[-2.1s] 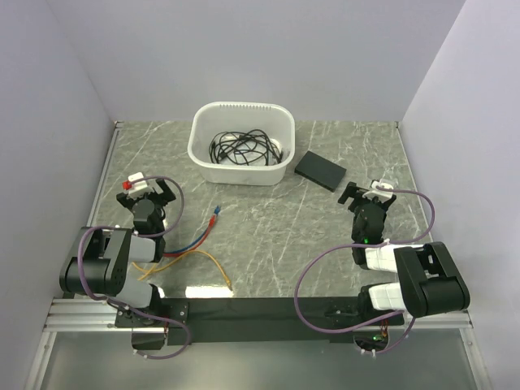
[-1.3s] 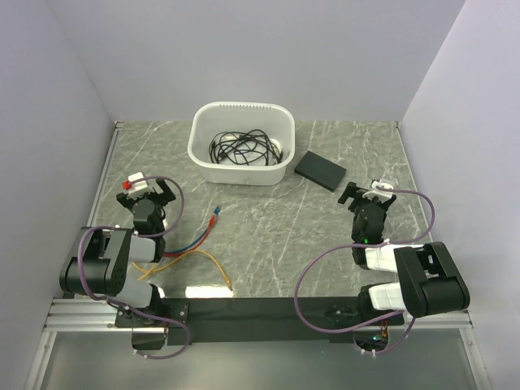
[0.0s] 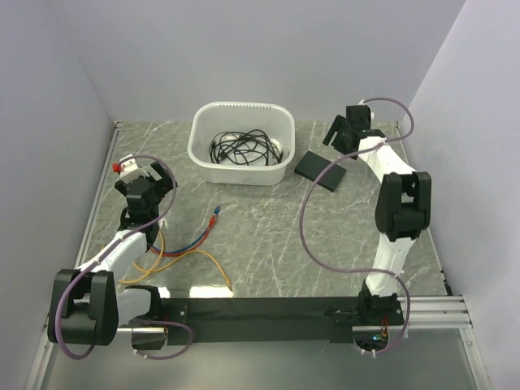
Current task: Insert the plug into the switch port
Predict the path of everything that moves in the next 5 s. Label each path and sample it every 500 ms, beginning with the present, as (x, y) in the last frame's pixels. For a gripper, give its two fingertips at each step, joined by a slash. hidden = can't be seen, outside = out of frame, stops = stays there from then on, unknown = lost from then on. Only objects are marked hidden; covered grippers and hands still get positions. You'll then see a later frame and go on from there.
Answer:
black network switch: (320, 171) (320, 171) (315, 181) (295, 218) (292, 223) (287, 222) (270, 220) (262, 219) stops
robot's left gripper: (142, 183)/(166, 170) (145, 187)/(167, 175) (147, 189)/(168, 177) (152, 184)/(171, 172) (183, 207)/(202, 198) (197, 217)/(216, 209) (201, 222)/(218, 215) (202, 218)/(219, 214) (205, 221)/(218, 219) (208, 217)/(213, 217) (209, 213)/(210, 213)
robot's right gripper: (326, 144)/(344, 153) (322, 153)/(338, 162) (319, 164)/(329, 169) (287, 201)/(299, 203) (308, 199)/(331, 207) (291, 219)/(313, 225) (266, 216)/(286, 222) (276, 210)/(297, 216) (279, 215)/(301, 219) stops

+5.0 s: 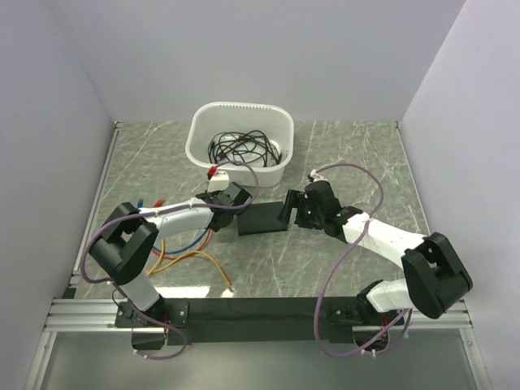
red ethernet cable: (176, 236) (206, 219) (219, 222) (232, 225) (236, 226) (236, 225) (234, 221) (233, 200) (272, 156) (321, 203) (333, 235)
yellow ethernet cable: (164, 260) (180, 255) (188, 258) (195, 260) (197, 261) (197, 261) (197, 260) (195, 258) (191, 255) stops
robot's left gripper: (209, 213)/(210, 213) (222, 174)/(223, 174) (232, 176)/(233, 176) (245, 190)/(246, 190) (246, 192)/(246, 193) (246, 192)/(246, 192) (235, 185)/(244, 194) (199, 195)/(215, 195) (212, 223)/(231, 223) (213, 221)/(232, 219) (227, 227)/(245, 223)
robot's right gripper: (279, 218)/(301, 221) (266, 206)/(276, 200) (254, 215)/(253, 202) (246, 208)/(244, 197) (242, 205)/(241, 197) (239, 202)/(238, 199) (235, 200)/(235, 200) (235, 157)/(235, 157) (251, 122)/(251, 122) (309, 168)/(309, 168) (299, 199)/(299, 199)

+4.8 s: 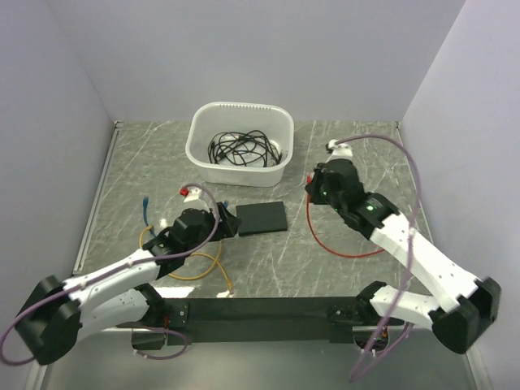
black network switch: (262, 219) (262, 219) (260, 217) (253, 225) stops
red ethernet cable: (338, 232) (328, 238) (323, 236) (313, 224) (317, 226) (307, 251) (300, 262) (297, 262) stops
robot's left gripper: (220, 223)/(240, 220) (232, 226)/(250, 222) (238, 232)/(253, 227) (233, 244)/(249, 240) (214, 234)/(234, 229) (219, 205)/(240, 203) (225, 205)/(241, 204) (227, 212)/(243, 211) (228, 215)/(242, 214) (229, 221)/(242, 220) (231, 221)/(242, 220)
robot's right gripper: (309, 187)/(309, 187) (293, 206)/(293, 206) (285, 210)/(285, 210) (274, 210)/(274, 210) (288, 201)/(288, 201) (268, 254)/(268, 254) (261, 261)/(261, 261) (256, 261)/(256, 261) stops

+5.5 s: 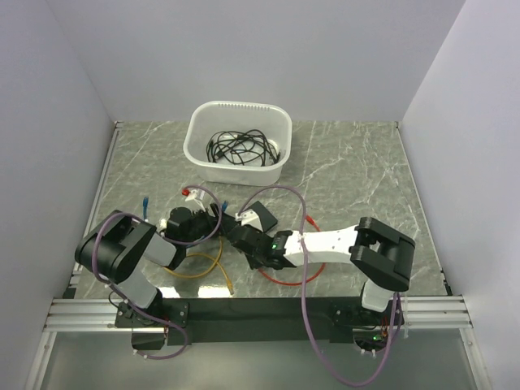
black network switch: (249, 225) (249, 219) (250, 219) (253, 220) (255, 219) (255, 218) (251, 215) (250, 215) (250, 213) (249, 212) (265, 220)
red ethernet cable: (295, 261) (296, 253) (297, 245) (297, 242) (297, 242) (297, 242) (297, 237) (297, 233) (297, 229) (297, 228) (309, 227)
robot's left gripper: (228, 222)/(240, 221) (228, 222)/(241, 221) (229, 220)/(242, 221) (232, 219)/(244, 220) (233, 220)/(246, 221) (234, 219)/(247, 220) (231, 219)/(245, 219) (229, 218)/(244, 219) (230, 216)/(246, 217) (230, 216)/(246, 217) (243, 220)/(259, 223)
robot's right gripper: (253, 257)/(253, 257) (259, 250)/(259, 250) (259, 249)/(259, 249) (258, 248)/(258, 248) (261, 246)/(261, 246) (261, 245)/(261, 245) (259, 241)/(259, 241) (257, 239)/(257, 239) (259, 235)/(259, 235) (258, 234)/(258, 233) (248, 238)/(256, 232)

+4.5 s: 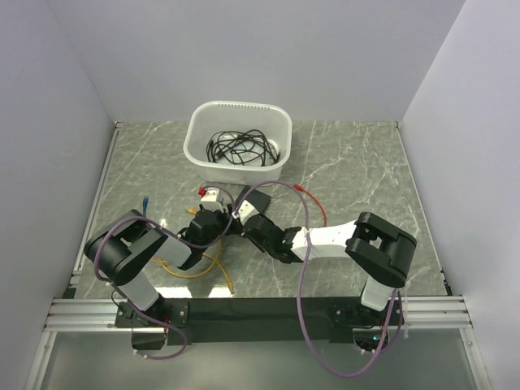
black network switch: (249, 212) (266, 220) stops
red ethernet cable: (297, 227) (310, 227) stops
robot's left gripper: (230, 216)/(247, 218) (245, 220)/(261, 223) (239, 216)/(256, 218) (187, 196)/(210, 188) (157, 225)/(179, 210) (152, 221)/(174, 203) (148, 218)/(167, 200) stops
robot's right gripper: (258, 234)/(259, 233) (247, 238)/(256, 231) (245, 216)/(258, 210) (213, 216)/(226, 209) (190, 239)/(201, 232) (204, 228)/(215, 220) (187, 213)/(199, 206) (184, 215)/(196, 208) (185, 216)/(196, 209) (190, 213)/(193, 211) (199, 218)/(200, 218)

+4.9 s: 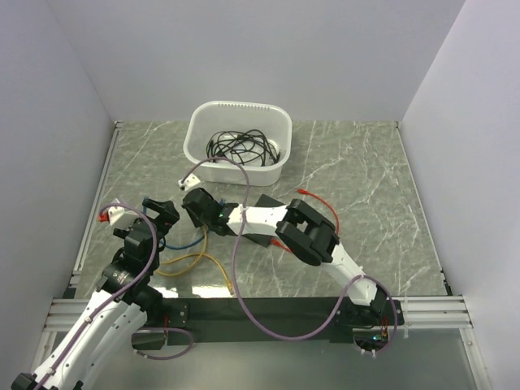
yellow ethernet cable: (186, 256) (203, 263) (213, 266) (213, 266) (213, 266) (211, 265) (211, 266) (211, 266) (211, 266) (209, 266) (219, 262)
robot's left gripper: (149, 220)/(169, 202) (167, 217)/(186, 204) (201, 211)/(214, 208) (211, 210)/(217, 209) (215, 210)/(216, 210) (211, 208)/(212, 207) (211, 211)/(212, 210) stops
robot's right gripper: (194, 215)/(195, 214) (214, 218)/(215, 218) (218, 215)/(219, 214) (218, 216)/(219, 215) (219, 219)/(219, 218) (222, 219)/(230, 213) (211, 218)/(219, 213) (214, 221)/(222, 215) (214, 223)/(221, 218) (214, 221)/(216, 220) (219, 220)/(222, 219)

